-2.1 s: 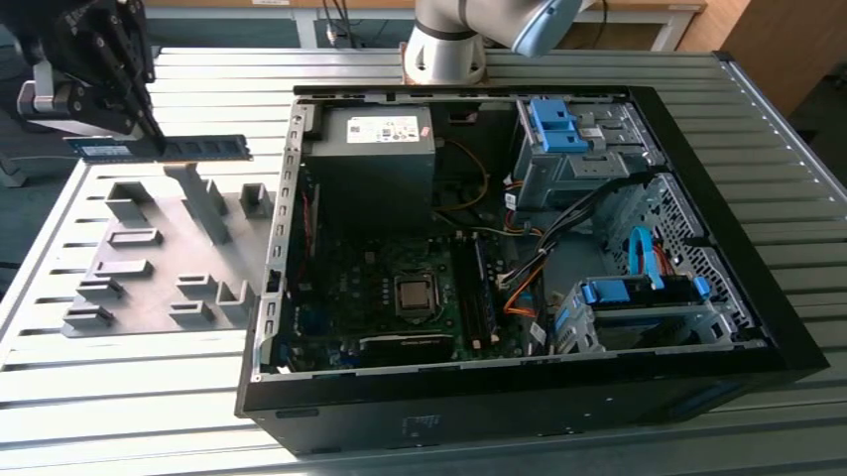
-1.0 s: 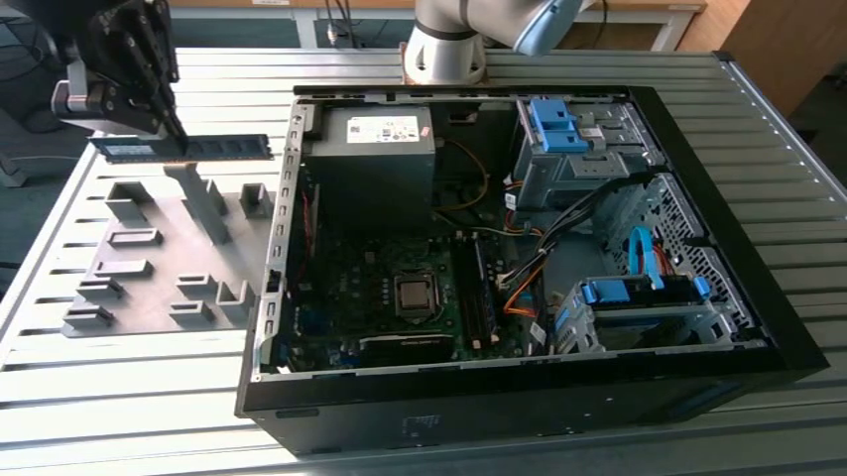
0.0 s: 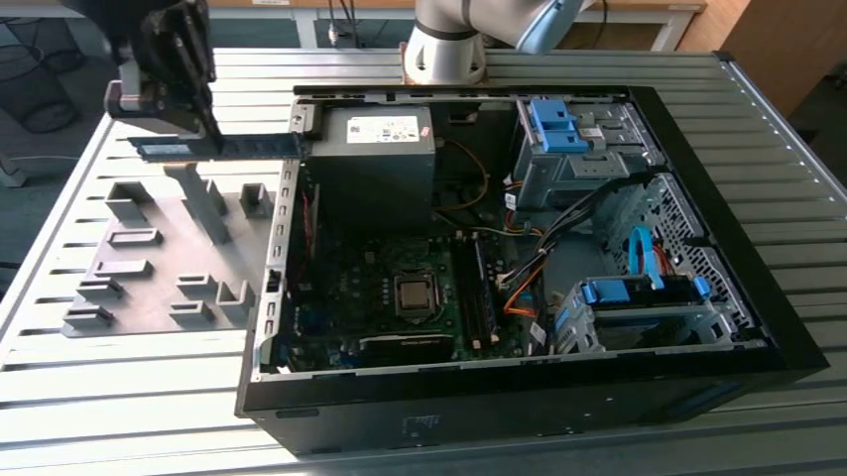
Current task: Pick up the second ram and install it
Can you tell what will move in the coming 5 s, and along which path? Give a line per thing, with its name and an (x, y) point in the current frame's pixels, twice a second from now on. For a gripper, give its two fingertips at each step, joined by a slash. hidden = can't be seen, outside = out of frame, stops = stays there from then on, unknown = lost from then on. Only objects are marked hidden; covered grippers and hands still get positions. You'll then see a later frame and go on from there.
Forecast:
blue RAM stick: (217, 147) (246, 146) (275, 145) (303, 145) (332, 144) (360, 144) (388, 143) (416, 143) (443, 142) (465, 141) (476, 141)
gripper: (213, 153)/(212, 157) (241, 153)/(241, 156) (270, 152)/(269, 156) (297, 152)/(297, 155) (325, 151)/(324, 155) (352, 151)/(352, 154) (378, 150)/(378, 154) (405, 150)/(406, 153) (432, 149)/(432, 153) (457, 149)/(457, 152) (464, 149)/(465, 152)

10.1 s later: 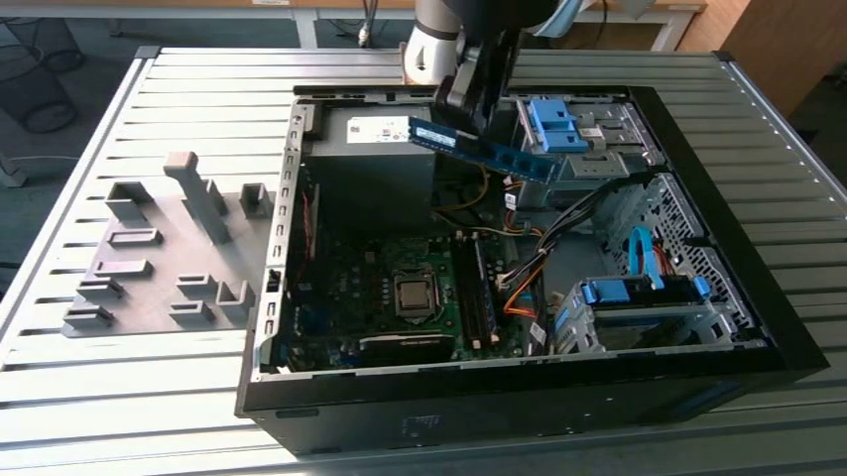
blue RAM stick: (480, 151) (480, 152) (480, 155) (480, 158) (480, 161) (480, 164) (480, 167) (479, 170) (478, 172) stops

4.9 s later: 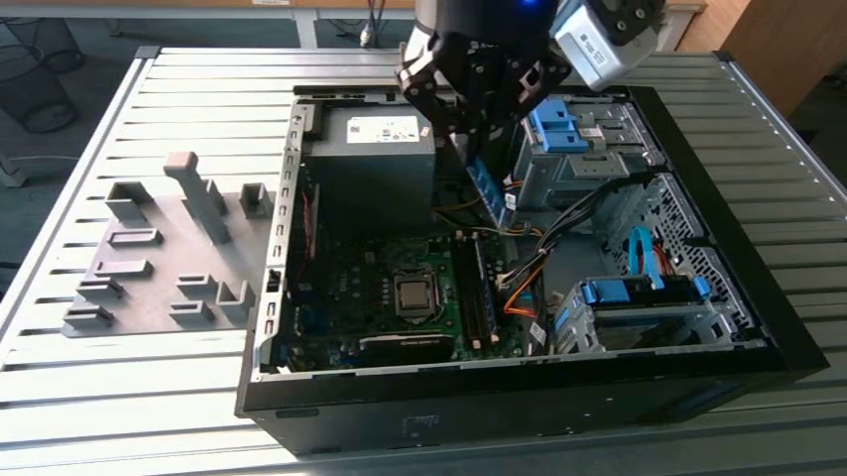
blue RAM stick: (476, 176) (475, 178) (475, 179) (474, 181) (474, 187) (475, 193) (476, 198) (476, 204) (476, 209) stops
gripper: (472, 164)/(467, 165) (472, 165)/(467, 166) (472, 167)/(467, 167) (473, 168)/(468, 168) (475, 169)/(470, 169) (476, 173)/(472, 173) (475, 178)/(471, 178) (474, 183)/(470, 183) (473, 189)/(469, 189) stops

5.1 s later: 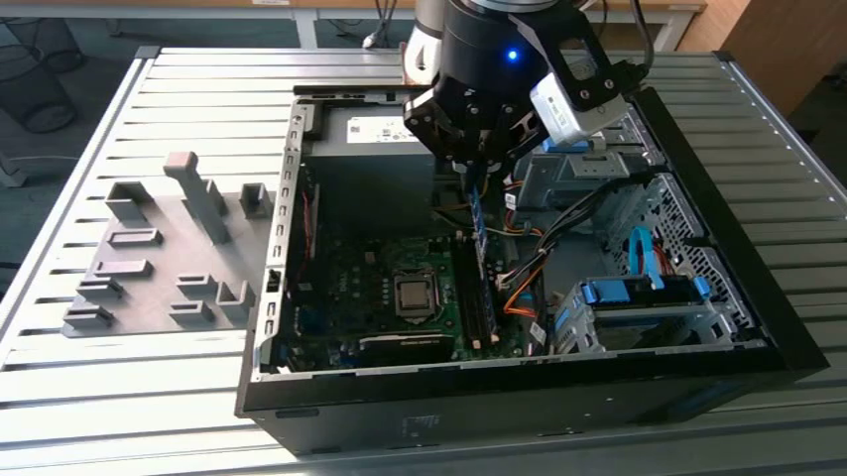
blue RAM stick: (476, 212) (476, 212) (478, 216) (479, 223) (479, 230) (478, 235) (477, 241) (477, 246) stops
gripper: (473, 192)/(469, 192) (473, 192)/(469, 192) (473, 195)/(469, 195) (476, 201)/(472, 201) (474, 208)/(470, 208) (473, 216)/(469, 216) (472, 222)/(468, 222) (471, 228)/(467, 228) stops

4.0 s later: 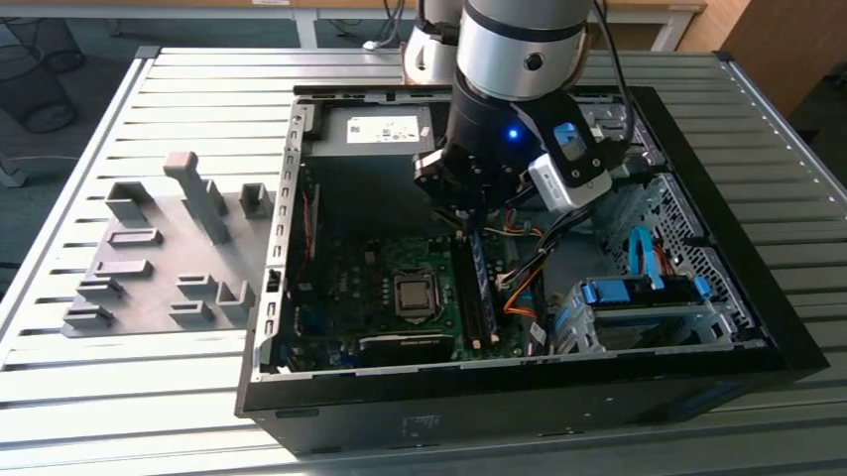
blue RAM stick: (478, 250) (478, 251) (478, 251) (478, 252) (478, 254) (477, 259) (476, 264) (476, 267) (476, 269) stops
gripper: (473, 232)/(469, 232) (474, 232)/(470, 233) (474, 232)/(470, 233) (474, 232)/(470, 233) (473, 235)/(469, 235) (472, 240)/(468, 240) (471, 246)/(467, 246) (471, 251)/(467, 251) (471, 252)/(467, 252) (470, 256)/(466, 256) (469, 261)/(465, 261)

